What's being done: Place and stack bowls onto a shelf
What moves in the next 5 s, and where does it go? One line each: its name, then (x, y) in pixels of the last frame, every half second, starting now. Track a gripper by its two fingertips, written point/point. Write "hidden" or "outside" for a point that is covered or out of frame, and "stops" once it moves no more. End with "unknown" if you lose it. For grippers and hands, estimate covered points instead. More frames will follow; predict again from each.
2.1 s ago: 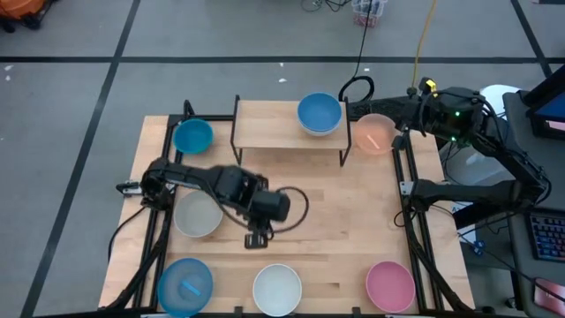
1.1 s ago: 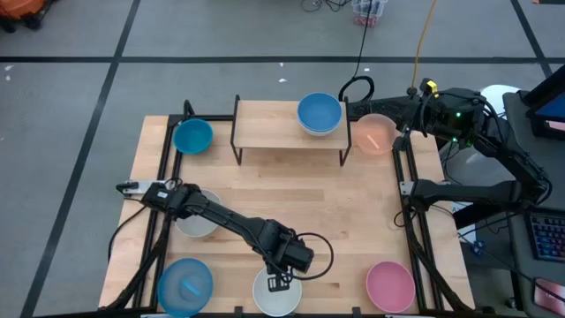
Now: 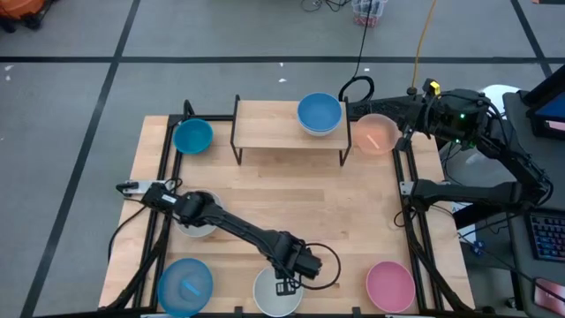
white bowl: (278, 291) (289, 289) (298, 237) (288, 163) (295, 123) (305, 91) (314, 89) (321, 86) (324, 86) (326, 91) (328, 90)
robot's left gripper: (284, 266)/(285, 271) (286, 263)/(286, 263) (289, 212)/(289, 212) (278, 140)/(278, 140) (279, 91)/(279, 91) (296, 75)/(296, 75) (306, 77)/(306, 77) (309, 66)/(309, 66) (312, 68)/(312, 68) (314, 75)/(314, 75) (311, 75)/(313, 77)
robot's right gripper: (382, 109)/(385, 102) (382, 109)/(385, 102) (382, 109)/(385, 102) (380, 108)/(384, 101) (375, 109)/(378, 102) (376, 105)/(379, 98) (368, 103)/(372, 97) (345, 93)/(349, 87) (345, 82)/(350, 77) (342, 80)/(344, 77) (342, 75)/(342, 75)

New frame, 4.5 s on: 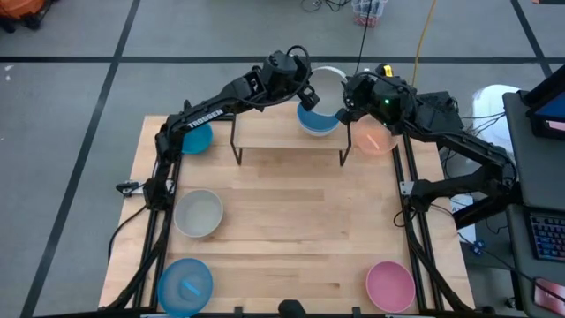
white bowl: (326, 91) (328, 90) (325, 98) (323, 105) (324, 105) (321, 99) (320, 108) (325, 111) stops
robot's left gripper: (314, 75)/(314, 75) (311, 75)/(313, 77) (311, 70)/(314, 74) (305, 58)/(308, 62) (295, 50)/(299, 55) (287, 44)/(291, 49) stops
robot's right gripper: (342, 80)/(344, 77) (342, 75)/(342, 75) (339, 79)/(339, 79) (340, 82)/(340, 82) (336, 83)/(336, 83) (331, 77)/(331, 77) (329, 89)/(329, 89) (333, 93)/(334, 91) (323, 92)/(327, 83) (326, 78)/(326, 78) (324, 87)/(324, 87)

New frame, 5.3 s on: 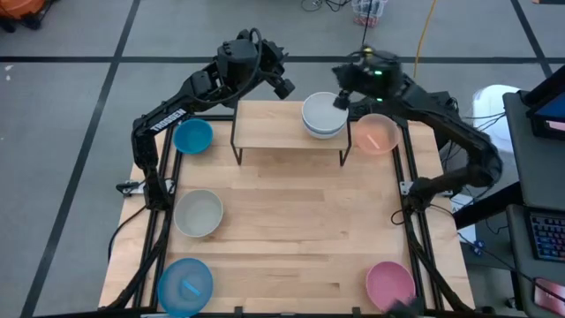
robot's left gripper: (284, 48)/(288, 52) (295, 76)/(296, 82) (301, 102)/(301, 108) (300, 110)/(301, 116) (296, 121)/(297, 126) (288, 140)/(288, 145) (288, 142)/(288, 147) (288, 142)/(288, 147) (284, 148)/(284, 154) (284, 156)/(284, 162) (284, 157)/(284, 163)
robot's right gripper: (334, 67)/(334, 67) (388, 59)/(390, 58) (394, 92)/(398, 86) (394, 140)/(394, 135) (400, 177)/(398, 173) (400, 206)/(398, 202) (402, 223)/(400, 220) (392, 245)/(389, 241) (382, 264)/(379, 260) (377, 268)/(375, 264) (375, 266)/(374, 263)

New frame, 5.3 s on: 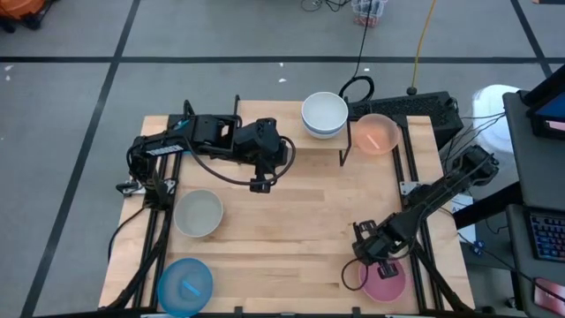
pink bowl: (383, 276) (365, 221) (348, 166) (333, 120) (329, 111) stops
robot's left gripper: (284, 157)/(284, 163) (278, 163)/(278, 169) (274, 158)/(273, 164) (271, 139)/(271, 144) (267, 127)/(268, 132) (266, 124)/(267, 129) (266, 124)/(267, 129) (295, 97)/(296, 103) (325, 73)/(327, 77) (336, 81)/(338, 85) (336, 89)/(338, 93)
robot's right gripper: (370, 259)/(370, 259) (357, 216)/(357, 216) (343, 149)/(343, 149) (334, 91)/(334, 91) (331, 86)/(331, 86) (332, 86)/(332, 86) (332, 89)/(333, 82) (339, 81)/(341, 71) (363, 68)/(367, 58) (370, 69)/(375, 58) (370, 69)/(374, 59)

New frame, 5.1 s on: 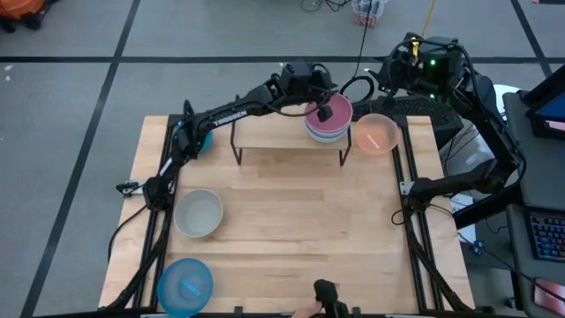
grey bowl: (199, 213) (199, 213) (199, 213) (199, 213) (199, 213) (199, 213) (199, 213) (196, 213) (193, 211) (193, 196) (193, 182)
robot's left gripper: (338, 85)/(339, 89) (285, 86)/(287, 91) (249, 122)/(253, 125) (249, 157)/(253, 159) (228, 190)/(232, 192) (214, 215)/(218, 215) (215, 218)/(219, 218) (216, 219)/(220, 219) (212, 219)/(216, 219) (218, 221)/(218, 221) (221, 191)/(221, 191)

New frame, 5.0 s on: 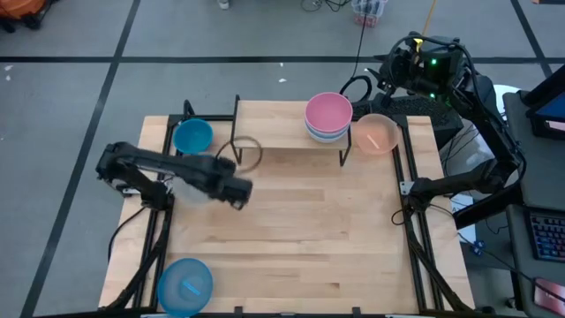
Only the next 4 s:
grey bowl: (193, 182) (215, 125) (250, 102) (262, 109) stops
robot's left gripper: (221, 191)/(221, 191) (237, 137)/(237, 137) (261, 127)/(261, 127) (261, 136)/(261, 136) (261, 136)/(261, 139) (262, 139)/(262, 142) (258, 128)/(258, 131) (253, 127)/(253, 130) (251, 158)/(251, 162)

